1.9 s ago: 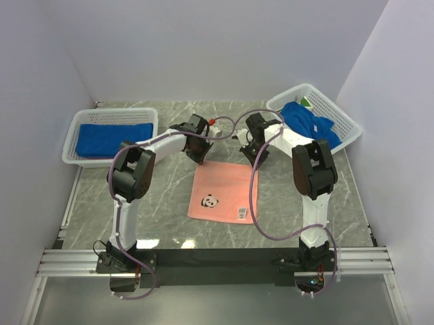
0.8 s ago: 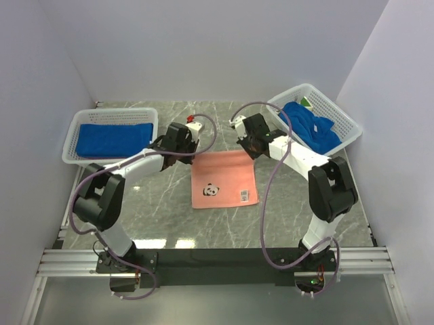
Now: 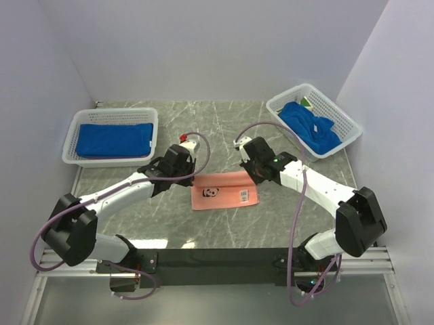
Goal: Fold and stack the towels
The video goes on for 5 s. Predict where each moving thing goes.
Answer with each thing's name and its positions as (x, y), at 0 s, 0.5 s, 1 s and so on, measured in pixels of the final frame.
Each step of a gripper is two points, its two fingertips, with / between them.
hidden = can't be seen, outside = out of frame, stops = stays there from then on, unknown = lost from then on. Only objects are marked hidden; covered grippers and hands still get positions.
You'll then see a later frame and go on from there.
robot's left gripper: (193, 178)/(193, 178) (192, 193)/(192, 193) (192, 196)/(193, 196) (181, 190)/(198, 191) (200, 193)/(210, 192) (200, 208)/(202, 207) (197, 206)/(202, 205) (197, 204)/(200, 203) (196, 205)/(198, 204) (198, 204)/(200, 203) (194, 203)/(203, 199)
robot's right gripper: (256, 176)/(256, 176) (256, 188)/(256, 188) (256, 194)/(256, 194) (250, 192)/(258, 187) (240, 193)/(246, 192) (250, 200)/(254, 201) (249, 187)/(253, 188) (236, 190)/(242, 193) (247, 184)/(250, 187) (243, 170)/(246, 173) (249, 170)/(253, 174)

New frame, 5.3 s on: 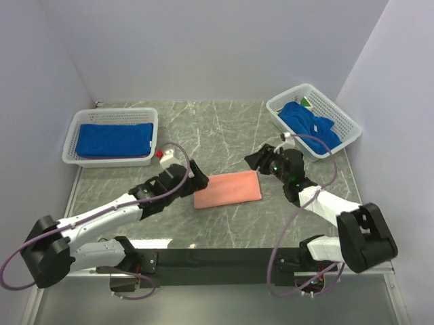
robot's left gripper: (187, 186)/(207, 178) (147, 173)/(169, 165) (139, 172)/(161, 165) (138, 173)/(159, 166) (142, 175)/(163, 167) (160, 182)/(175, 169) (185, 193)/(198, 179) (167, 189)/(182, 175) (149, 180)/(166, 166) (144, 180)/(162, 166) (147, 182)/(164, 169)
robot's right gripper: (245, 157)/(254, 160) (203, 189)/(215, 181) (192, 208)/(200, 198) (194, 208)/(201, 200) (198, 199)/(198, 199) (203, 197)/(203, 197) (201, 196)/(201, 196) (199, 201)/(205, 194) (200, 202)/(207, 193) (199, 202)/(205, 193) (203, 194)/(203, 194)

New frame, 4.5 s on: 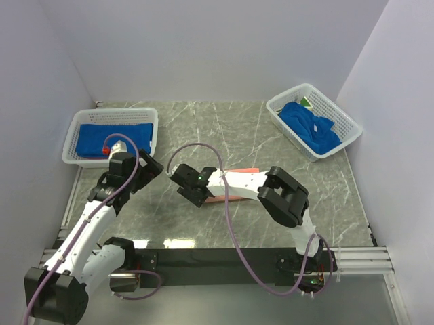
pink panda towel: (229, 186) (231, 184) (230, 184) (230, 184) (231, 184) (231, 183) (231, 183) (229, 184) (207, 165) (173, 140) (143, 130)
robot's left gripper: (144, 180)/(162, 166) (148, 183)/(165, 170) (173, 192)/(188, 179) (193, 190)/(207, 177) (194, 191)/(206, 176) (199, 192)/(210, 177) (205, 191)/(212, 178) (206, 189)/(206, 187) (201, 176)/(201, 176) (160, 129)/(160, 128) (119, 119)/(119, 119)
robot's right gripper: (199, 201)/(205, 194) (203, 194)/(203, 194) (202, 194)/(202, 194) (205, 195)/(205, 195) (207, 192)/(207, 192) (207, 191)/(207, 191) (206, 190)/(206, 190) (205, 195)/(209, 193) (214, 182)/(231, 172) (228, 194)/(245, 183) (228, 201)/(244, 189)

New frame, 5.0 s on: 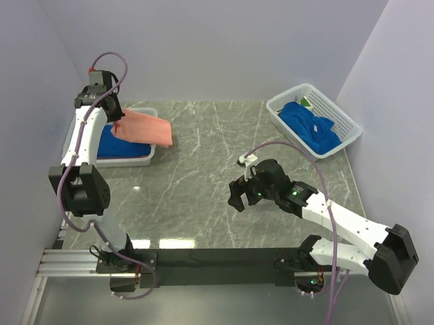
pink panda towel: (141, 129) (133, 132) (127, 136) (123, 138) (119, 138) stops
blue towel with white tag: (310, 127) (310, 127) (310, 127) (310, 127) (310, 127) (310, 127) (310, 127) (309, 121) (301, 82) (270, 112) (232, 165)
robot's left gripper: (116, 120)/(117, 119) (109, 126)/(110, 126) (101, 126)/(101, 126) (82, 134)/(93, 133) (81, 117)/(105, 107) (130, 156)/(154, 153) (140, 177)/(162, 173) (142, 178)/(164, 174) (142, 178)/(163, 173) (140, 176)/(162, 171) (147, 176)/(167, 172)
robot's right gripper: (228, 202)/(244, 189) (228, 199)/(244, 187) (228, 199)/(243, 187) (228, 199)/(245, 186) (248, 147)/(271, 145) (300, 120)/(318, 128) (298, 120)/(310, 126) (306, 118)/(306, 118) (320, 53)/(320, 53) (242, 113)/(243, 112) (228, 198)/(239, 191)

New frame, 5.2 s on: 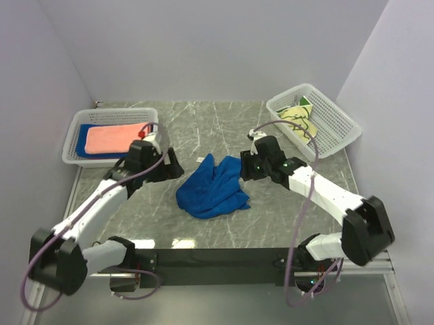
blue towel with white tag: (214, 190) (214, 190) (214, 190) (214, 192) (213, 192) (213, 192) (213, 191) (213, 178) (218, 114) (220, 119) (222, 150)
robot's left gripper: (163, 175)/(183, 171) (191, 161)/(209, 159) (197, 161)/(213, 160) (188, 175)/(197, 173) (168, 177)/(184, 172) (177, 174)/(190, 170) (181, 173)/(186, 170) (180, 152)/(180, 152) (169, 67)/(169, 67) (146, 69)/(146, 69) (153, 85)/(153, 85)
robot's right gripper: (240, 175)/(251, 172) (236, 167)/(247, 166) (236, 163)/(245, 162) (244, 164)/(244, 164) (249, 166)/(249, 166) (248, 165)/(248, 165) (248, 165)/(248, 165) (247, 149)/(247, 149) (268, 65)/(268, 65) (293, 69)/(293, 69) (291, 71)/(291, 71)

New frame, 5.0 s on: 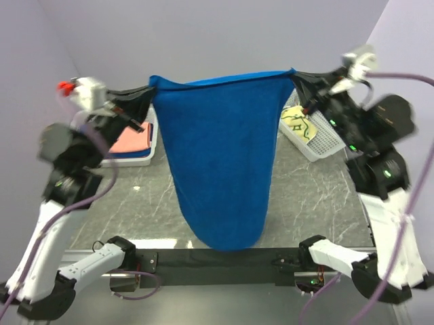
blue towel with white tag: (222, 152) (226, 169) (217, 141) (217, 147) (216, 153) (216, 162) stops
robot's left gripper: (156, 85)/(156, 85) (183, 102)/(183, 102) (182, 94)/(182, 94) (178, 110)/(178, 110) (177, 123)/(177, 123) (176, 152)/(177, 152) (176, 138)/(177, 137) (176, 150)/(177, 150) (173, 129)/(175, 129) (176, 156)/(179, 154) (164, 165)/(184, 160)
robot's right gripper: (289, 70)/(289, 70) (260, 97)/(260, 97) (256, 92)/(256, 92) (253, 112)/(253, 112) (253, 126)/(253, 126) (250, 146)/(250, 146) (253, 118)/(253, 118) (256, 139)/(256, 139) (259, 136)/(259, 136) (254, 148)/(255, 148) (246, 159)/(259, 156)

